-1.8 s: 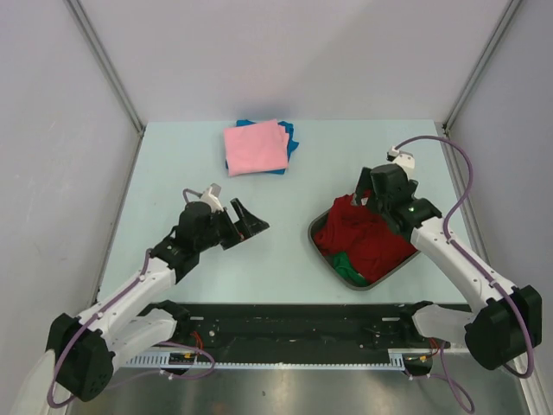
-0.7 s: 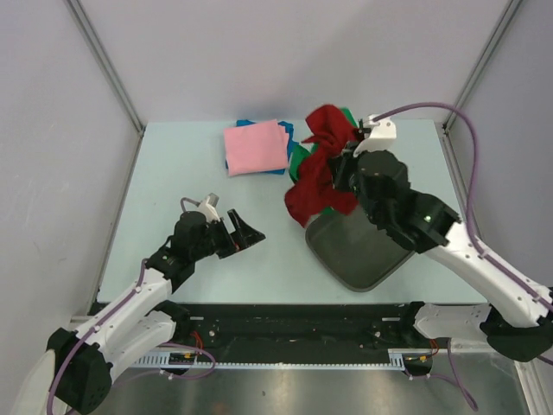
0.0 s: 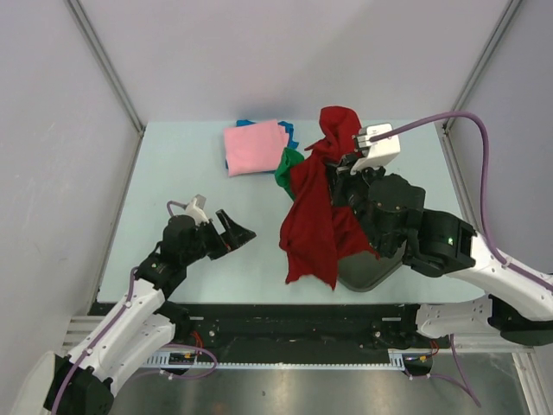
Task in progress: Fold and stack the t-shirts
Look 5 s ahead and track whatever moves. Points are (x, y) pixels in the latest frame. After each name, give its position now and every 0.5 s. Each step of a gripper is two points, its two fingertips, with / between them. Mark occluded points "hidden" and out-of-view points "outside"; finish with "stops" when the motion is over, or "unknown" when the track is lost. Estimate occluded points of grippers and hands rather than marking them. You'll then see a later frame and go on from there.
red t-shirt: (327, 207) (380, 212) (372, 231) (366, 242) (367, 242) (344, 234) (319, 225) (297, 218) (271, 205) (274, 256) (276, 267)
green t-shirt: (304, 170) (384, 199) hidden hidden hidden hidden (380, 238) (370, 236) (370, 231) (376, 227) (375, 226)
robot's left gripper: (235, 243)/(253, 233) (237, 243)/(255, 234) (239, 245)/(257, 235) (240, 247)/(258, 238) (240, 250)/(259, 241) (241, 249)/(259, 240) (236, 247)/(255, 238) (230, 239)/(250, 230) (226, 239)/(246, 229) (219, 240)/(240, 231) (238, 224)/(260, 218)
robot's right gripper: (332, 161)/(334, 161) (384, 194)/(389, 195) (358, 211)/(393, 215) (387, 207)/(419, 219) (398, 212)/(402, 214) (387, 188)/(387, 188) (340, 165)/(341, 165) (288, 150)/(288, 150) (285, 161)/(286, 161) (271, 264)/(299, 247) (358, 223)/(390, 236)

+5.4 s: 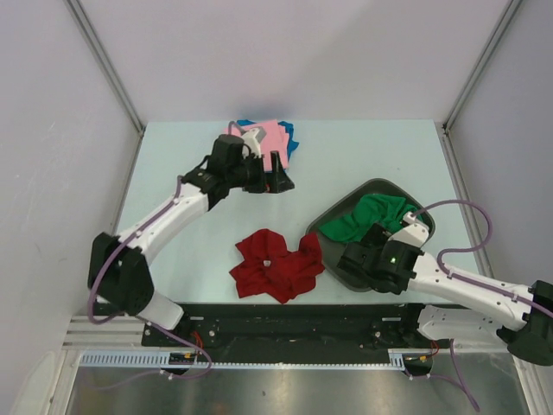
green t-shirt: (373, 225) (373, 225) (366, 210) (357, 196) (349, 186) (344, 182) (343, 180) (342, 179) (336, 170) (324, 156) (278, 163)
dark grey plastic bin: (370, 235) (370, 235) (364, 222) (359, 207) (356, 196) (353, 194) (351, 192) (348, 190) (341, 181) (330, 166) (284, 170)
robot's left gripper: (270, 185)/(293, 186) (291, 192)/(312, 196) (313, 205)/(333, 216) (293, 192)/(317, 203) (282, 194)/(308, 202) (286, 196)/(311, 204) (290, 196)/(315, 203) (294, 192)/(318, 199) (302, 193)/(314, 197) (305, 186)/(306, 187) (226, 165)/(227, 165)
robot's right gripper: (367, 244)/(395, 263) (389, 274)/(397, 282) (393, 265)/(393, 266) (392, 211)/(392, 211) (390, 208)/(390, 208) (387, 215)/(387, 215) (378, 221)/(380, 222) (379, 214)/(380, 215) (381, 213)/(383, 213) (376, 211)/(377, 211) (309, 167)/(310, 167)

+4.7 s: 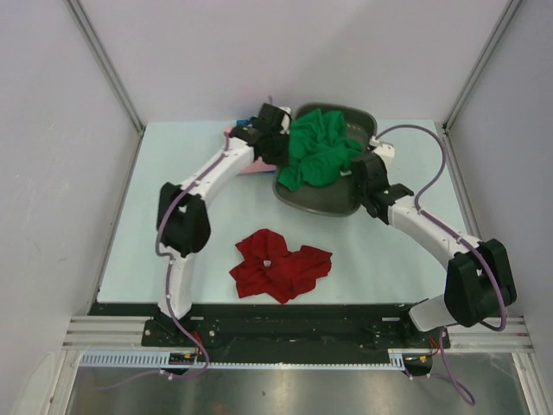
green t-shirt: (320, 150) (247, 172) (188, 193) (187, 199) (183, 187) (181, 187) (175, 186) (175, 183) (155, 177) (139, 177) (139, 178)
dark grey plastic bin: (325, 159) (255, 179) (197, 196) (198, 202) (192, 190) (186, 187) (185, 187) (185, 187) (165, 181) (144, 181) (142, 182)
robot's left gripper: (286, 164)/(287, 164) (194, 191)/(195, 190) (165, 223)/(166, 222) (165, 231)/(167, 230) (158, 213)/(160, 213) (140, 221)/(164, 205) (205, 198)/(234, 189) (258, 205)/(282, 196) (228, 202)/(250, 190) (189, 215)/(210, 200) (193, 207)/(216, 194)
robot's right gripper: (361, 189)/(363, 190) (275, 176)/(277, 176) (240, 197)/(241, 197) (215, 203)/(238, 196) (224, 199)/(250, 190) (234, 216)/(260, 205) (263, 216)/(291, 210) (326, 186)/(357, 191) (327, 205)/(357, 208) (316, 208)/(345, 211) (303, 220)/(333, 218)

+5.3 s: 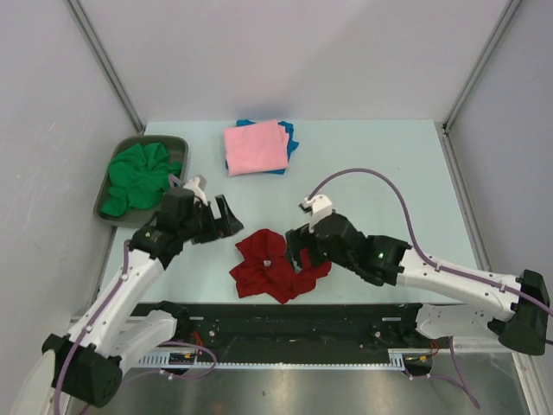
red t-shirt: (279, 267) (279, 266) (278, 266) (302, 245) (345, 212) (357, 207) (362, 207) (362, 207) (363, 207) (373, 205) (391, 205)
robot's left gripper: (217, 232)/(241, 225) (221, 266)/(245, 260) (216, 264)/(241, 258) (217, 252)/(243, 245) (223, 249)/(248, 242) (228, 245)/(253, 238) (212, 240)/(236, 229) (211, 244)/(234, 234) (208, 246)/(232, 236) (212, 243)/(235, 234) (233, 233)/(255, 228)
robot's right gripper: (286, 254)/(313, 239) (251, 286)/(270, 256) (284, 272)/(285, 270) (316, 200)/(316, 200) (388, 192)/(423, 201) (305, 214)/(334, 205) (266, 236)/(290, 223) (255, 230)/(275, 220) (269, 222)/(270, 222) (297, 187)/(297, 187) (425, 134)/(425, 134)

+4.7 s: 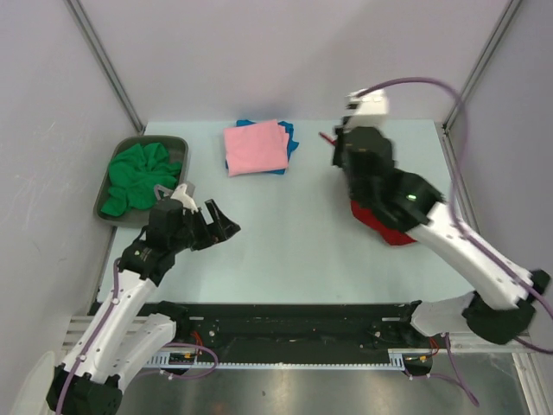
red t-shirt: (380, 203) (399, 207) (399, 219) stops
robot's left gripper: (216, 235)/(238, 227) (257, 230)/(279, 229) (325, 207)/(346, 203) (349, 223)/(370, 218) (344, 211)/(363, 208) (332, 204)/(349, 201) (334, 204)/(349, 200) (353, 206)/(373, 199) (358, 206)/(379, 199) (322, 217)/(347, 212) (317, 213)/(342, 208)
robot's right gripper: (343, 134)/(343, 134) (462, 156)/(462, 156) (495, 175)/(495, 175) (484, 173)/(484, 173) (483, 176)/(483, 176) (478, 178)/(478, 178) (473, 175)/(473, 175) (467, 176)/(467, 176) (460, 179)/(460, 179) (459, 179)/(459, 179) (451, 181)/(451, 181)

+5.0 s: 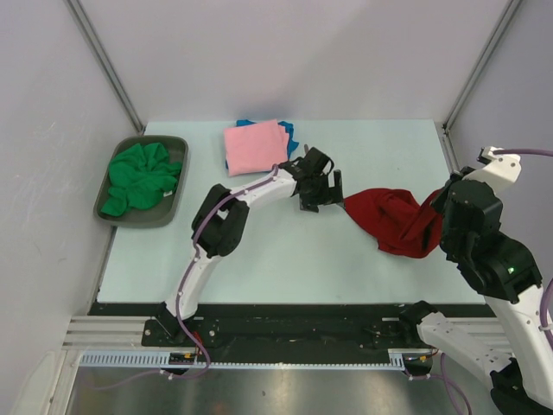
red t-shirt: (397, 221) (394, 221) (391, 223) (389, 224) (381, 225) (373, 227) (363, 230) (358, 232) stops
robot's left gripper: (319, 211)/(344, 207) (343, 216)/(364, 207) (373, 202)/(390, 191) (361, 207)/(381, 198) (339, 210)/(364, 205) (298, 222)/(322, 217) (279, 234)/(305, 228) (265, 235)/(292, 232) (270, 227)/(297, 224) (290, 218)/(299, 217) (290, 221)/(290, 221)
robot's right gripper: (451, 181)/(451, 181) (443, 179)/(443, 179) (435, 183)/(435, 183) (433, 183)/(433, 183) (429, 184)/(429, 184) (425, 184)/(425, 184) (416, 189)/(416, 189) (405, 196)/(405, 196) (409, 197)/(409, 197) (411, 199)/(411, 199) (409, 193)/(409, 193)

